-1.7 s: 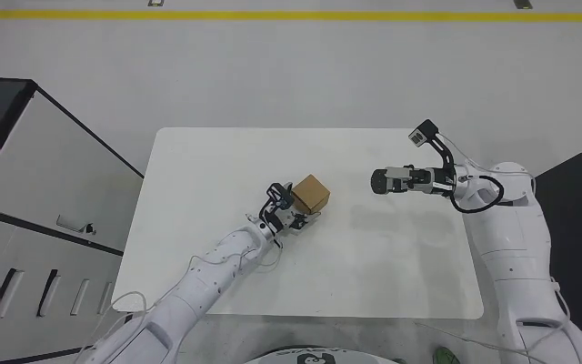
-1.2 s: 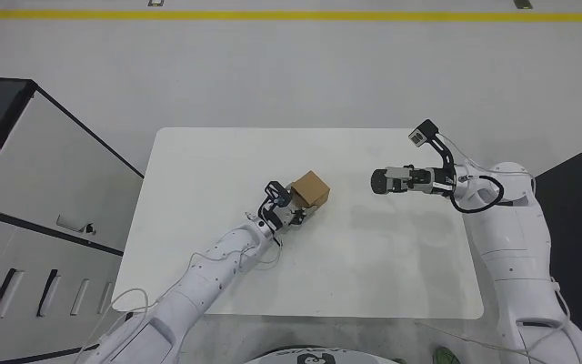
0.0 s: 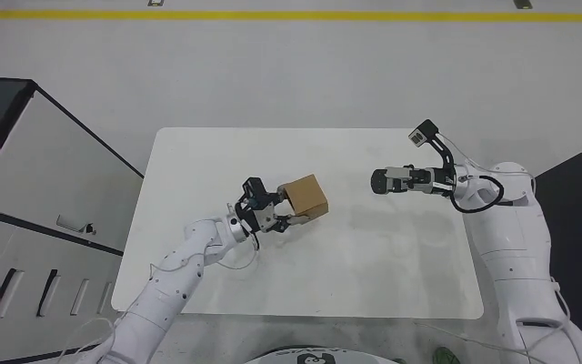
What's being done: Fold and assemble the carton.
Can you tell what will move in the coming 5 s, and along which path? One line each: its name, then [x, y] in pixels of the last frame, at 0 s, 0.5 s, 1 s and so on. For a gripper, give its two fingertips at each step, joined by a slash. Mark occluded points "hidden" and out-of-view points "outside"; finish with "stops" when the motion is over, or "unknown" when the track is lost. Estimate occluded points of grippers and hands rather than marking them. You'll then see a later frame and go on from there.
brown cardboard carton: [305, 198] [301, 200] [297, 202] [299, 209] [305, 194] [311, 162] [305, 148] [299, 152] [294, 155] [291, 144] [288, 136]
robot's left gripper: [294, 187]/[308, 216] [274, 181]/[290, 224] [275, 181]/[291, 225] [286, 179]/[301, 240] [289, 173]/[306, 237] [296, 136]/[318, 193] [285, 131]/[304, 163] [288, 141]/[299, 162] [286, 151]/[281, 156] [290, 151]/[275, 139] [290, 152]/[268, 127]

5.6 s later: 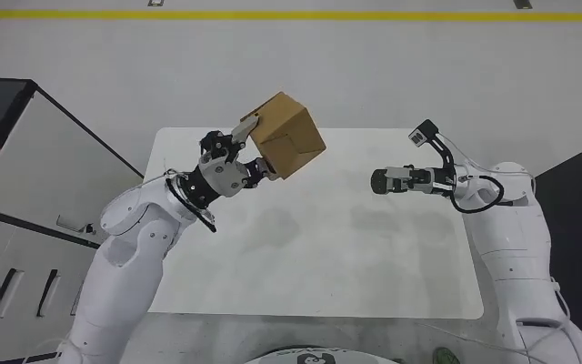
brown cardboard carton: [284, 136] [279, 133] [275, 130] [271, 127] [266, 125] [282, 136] [279, 135] [276, 134] [276, 135] [278, 141] [281, 146]
robot's left gripper: [287, 157]/[261, 118] [284, 158]/[254, 113] [281, 158]/[256, 117] [277, 152]/[257, 123] [267, 146]/[256, 120] [279, 150]/[274, 136] [286, 147]/[282, 136] [268, 154]/[258, 122] [272, 157]/[258, 119] [280, 172]/[261, 122] [283, 170]/[263, 121]

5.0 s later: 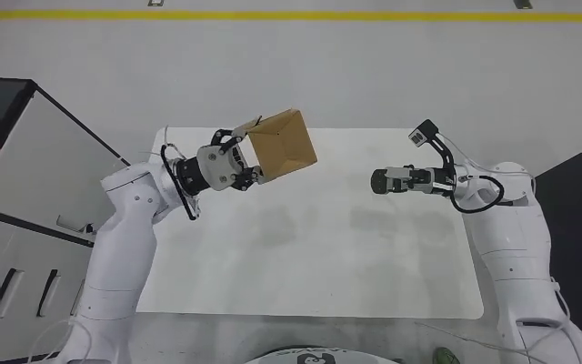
brown cardboard carton: [281, 146] [275, 158] [269, 160] [266, 156] [272, 155] [282, 156] [289, 160] [284, 174] [274, 185] [268, 189] [263, 190]
robot's left gripper: [283, 170]/[263, 121] [274, 174]/[258, 146] [266, 157]/[251, 149] [265, 142]/[257, 163] [263, 133]/[260, 172] [280, 132]/[288, 186] [280, 131]/[290, 189] [274, 150]/[283, 196] [264, 166]/[275, 202] [262, 176]/[272, 188] [197, 178]/[245, 215]

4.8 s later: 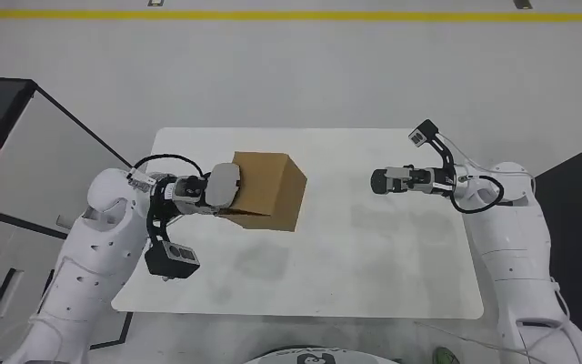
brown cardboard carton: [264, 192] [262, 187] [260, 183] [260, 179] [266, 177] [272, 176] [274, 166] [270, 143] [261, 122] [261, 121] [260, 133]
robot's left gripper: [240, 184]/[269, 205] [163, 163]/[220, 213] [206, 166]/[247, 221] [239, 143]/[261, 210] [264, 155]/[268, 216] [271, 152]/[259, 202] [284, 152]/[258, 176] [277, 140]/[242, 155] [276, 133]/[230, 120] [277, 137]/[226, 117] [272, 139]/[231, 139]

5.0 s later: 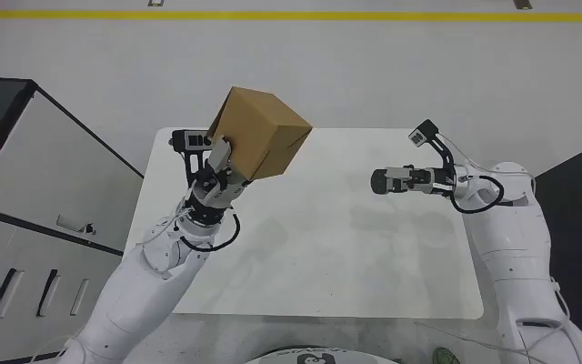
brown cardboard carton: [260, 133] [299, 167] [306, 170] [305, 164] [304, 158] [302, 158] [296, 169] [291, 180] [293, 195] [282, 155] [272, 133]
robot's left gripper: [272, 139]/[231, 139] [288, 149]/[288, 192] [292, 145]/[305, 205] [293, 140]/[315, 194] [294, 136]/[310, 174] [293, 170]/[304, 173] [302, 188]/[301, 170] [284, 208]/[285, 165] [281, 232]/[290, 175] [262, 167]/[287, 156] [256, 142]/[284, 154]

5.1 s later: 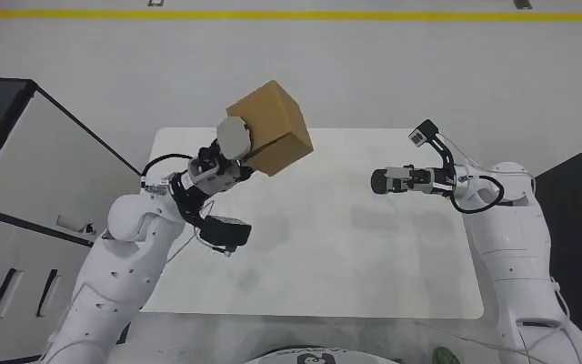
brown cardboard carton: [270, 128] [265, 119] [270, 133] [278, 157] [282, 177] [289, 197] [286, 200] [292, 205] [291, 207] stops
robot's left gripper: [248, 129]/[279, 148] [242, 100]/[276, 142] [263, 128]/[284, 172] [266, 138]/[281, 181] [273, 157]/[281, 199] [281, 179]/[285, 213] [278, 184]/[282, 215] [285, 190]/[288, 219] [285, 193]/[287, 221] stops

